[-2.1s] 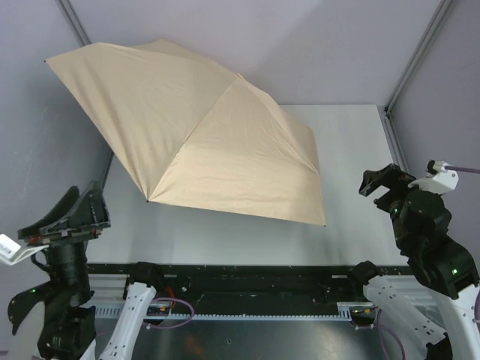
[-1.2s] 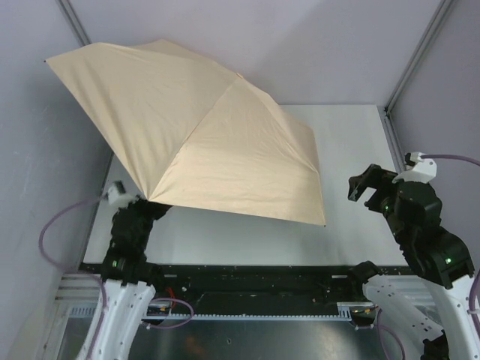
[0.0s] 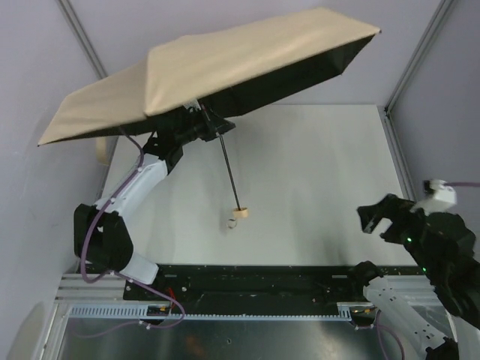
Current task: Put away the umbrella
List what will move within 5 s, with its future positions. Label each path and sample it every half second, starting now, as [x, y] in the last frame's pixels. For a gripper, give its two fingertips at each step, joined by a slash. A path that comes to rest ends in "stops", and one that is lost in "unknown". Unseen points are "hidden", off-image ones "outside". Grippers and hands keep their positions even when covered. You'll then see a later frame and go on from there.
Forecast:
beige umbrella with black lining: [211, 92] [242, 92] [258, 110] [273, 121] [274, 120] [271, 112] [269, 105] [268, 99] [269, 99] [253, 95] [247, 96]
robot's left gripper: [234, 125]/[235, 125] [255, 140]/[256, 140] [268, 161]/[269, 161] [280, 173]/[281, 173] [283, 174]/[286, 176] [274, 213]/[278, 215] [269, 216]/[270, 216] [262, 205]/[262, 205] [262, 211]/[262, 211] [260, 209]/[260, 209] [258, 209]/[258, 209]
robot's right gripper: [359, 207]/[387, 212] [252, 203]/[268, 198] [273, 140]/[281, 146] [265, 121]/[267, 128] [264, 123]/[264, 123] [284, 114]/[284, 114] [267, 120]/[279, 124] [250, 126]/[260, 136] [260, 82]/[267, 93] [261, 82]/[268, 90] [256, 86]/[260, 89]

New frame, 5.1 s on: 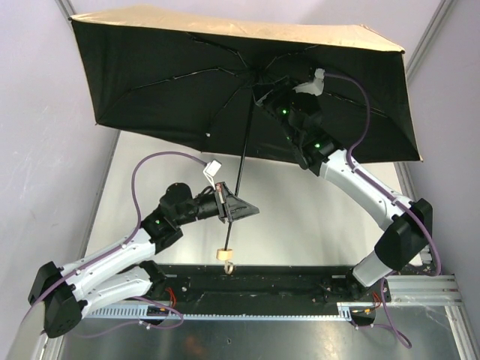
beige umbrella with black lining: [246, 96] [234, 91] [234, 92] [251, 99] [261, 111] [274, 103] [260, 137] [249, 157] [243, 155] [240, 151] [247, 148]
robot's left gripper: [258, 209]/[258, 209] [255, 205]/[255, 205] [251, 201]/[252, 201] [245, 198]/[245, 198] [240, 202]/[247, 205] [241, 220]/[241, 220] [241, 201]/[242, 201] [239, 211]/[239, 211] [236, 209]/[237, 209] [236, 210]/[236, 210] [234, 205]/[240, 206]
robot's right gripper: [254, 85]/[260, 90] [243, 83]/[245, 85] [235, 88]/[236, 88] [245, 110]/[246, 110] [242, 111]/[242, 112] [253, 105]/[253, 105] [230, 168]/[231, 168] [230, 163]/[231, 163] [221, 159]/[227, 162] [218, 159]/[219, 159] [220, 158]/[221, 159]

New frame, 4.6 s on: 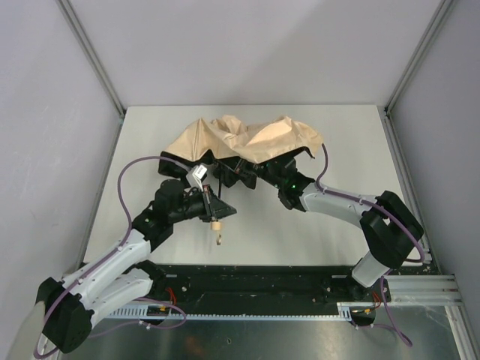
beige umbrella with black lining: [240, 150] [248, 147] [279, 140] [277, 152] [274, 160] [271, 166] [267, 171] [265, 172] [265, 173] [252, 166] [235, 159]
robot's left gripper: [235, 210]/[236, 210] [234, 208]/[242, 211] [192, 175]/[201, 200] [208, 151]/[227, 158] [211, 155]/[225, 172] [210, 168]/[222, 183] [220, 164]/[229, 178] [229, 159]/[233, 172] [235, 158]/[235, 161] [215, 152]/[216, 157] [208, 147]/[212, 150]
robot's right gripper: [218, 159]/[219, 159] [227, 156]/[228, 156] [253, 153]/[254, 151] [251, 169]/[252, 166] [249, 180]/[249, 177] [247, 182]/[247, 179] [241, 192]/[240, 190] [237, 199]/[236, 196] [238, 200]/[237, 194] [261, 217]/[267, 208] [275, 206]/[278, 195]

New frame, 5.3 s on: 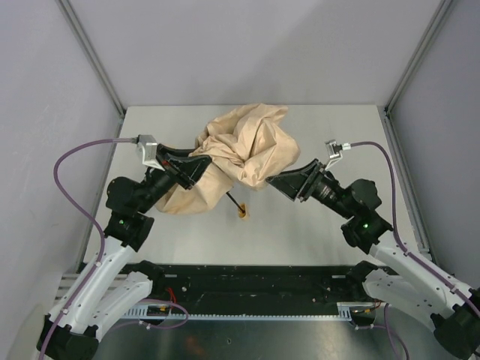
beige umbrella with black lining: [229, 159] [225, 164] [220, 170] [220, 174] [221, 173] [219, 170] [218, 179] [222, 190] [226, 182] [230, 174] [230, 177]
robot's left gripper: [209, 148]/[213, 152] [208, 144]/[212, 147] [207, 150]/[210, 152] [207, 158]/[210, 161] [201, 158]/[203, 162] [195, 152]/[197, 155] [205, 175]/[208, 182] [214, 190]/[215, 198] [211, 177]/[213, 184] [205, 158]/[207, 162] [209, 162]/[210, 166]
robot's right gripper: [268, 178]/[271, 175] [250, 176]/[250, 176] [197, 216]/[197, 216] [204, 248]/[211, 234] [243, 239]/[250, 223] [215, 259]/[222, 244] [291, 181]/[301, 179] [276, 184]/[270, 182] [282, 189]/[282, 189] [228, 213]/[228, 213] [205, 217]/[208, 214]

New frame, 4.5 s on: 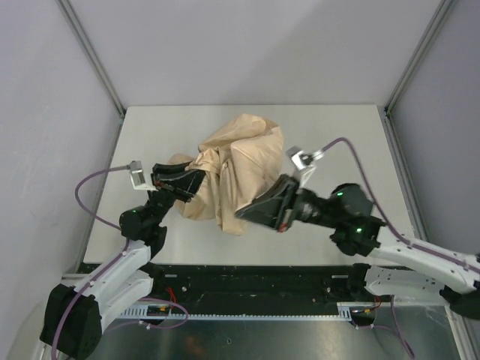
beige umbrella with black lining: [229, 174] [230, 177] [230, 178] [228, 178] [232, 178] [235, 178] [229, 180] [230, 188] [229, 194] [227, 199] [234, 201]
robot's left gripper: [205, 159]/[207, 163] [209, 162]/[210, 166] [208, 162]/[210, 166] [206, 161]/[208, 165] [211, 163]/[211, 166] [209, 159]/[209, 162] [201, 154]/[202, 157] [211, 165]/[210, 168] [214, 167]/[213, 171] [219, 169]/[217, 172] [222, 171]/[220, 175]
robot's right gripper: [236, 210]/[236, 210] [205, 215]/[207, 213] [249, 253]/[254, 236] [247, 224]/[253, 214] [198, 205]/[200, 204] [198, 216]/[209, 203] [250, 234]/[263, 207] [257, 175]/[276, 156] [227, 192]/[242, 169] [210, 204]/[221, 181] [205, 203]/[208, 197]

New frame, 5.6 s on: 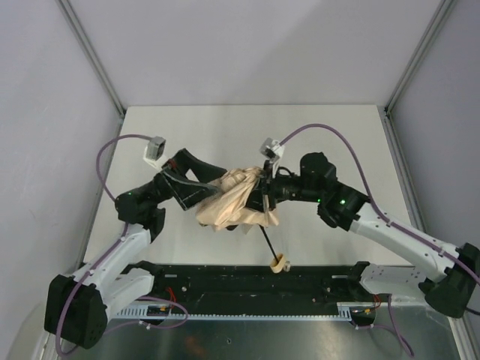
beige umbrella with black lining: [241, 204] [266, 197] [276, 198] [279, 201] [294, 186] [319, 151] [291, 163] [265, 179] [259, 186] [257, 190] [257, 191]
robot's left gripper: [226, 170]/[218, 186] [236, 161]/[246, 189] [249, 181]/[261, 198] [253, 206]/[253, 206] [229, 193]/[240, 207] [206, 186]/[223, 198] [198, 210]/[214, 204] [199, 230]/[213, 214] [212, 211]/[221, 189] [219, 197]/[226, 178] [221, 196]/[230, 180]
robot's right gripper: [235, 200]/[238, 195] [258, 191]/[263, 189] [263, 192]/[267, 191] [272, 204]/[275, 199] [280, 180]/[283, 177] [304, 140]/[312, 137] [255, 189]/[258, 183] [243, 199]/[247, 194] [235, 204]/[238, 200] [234, 210]/[236, 207] [235, 209]/[238, 206]

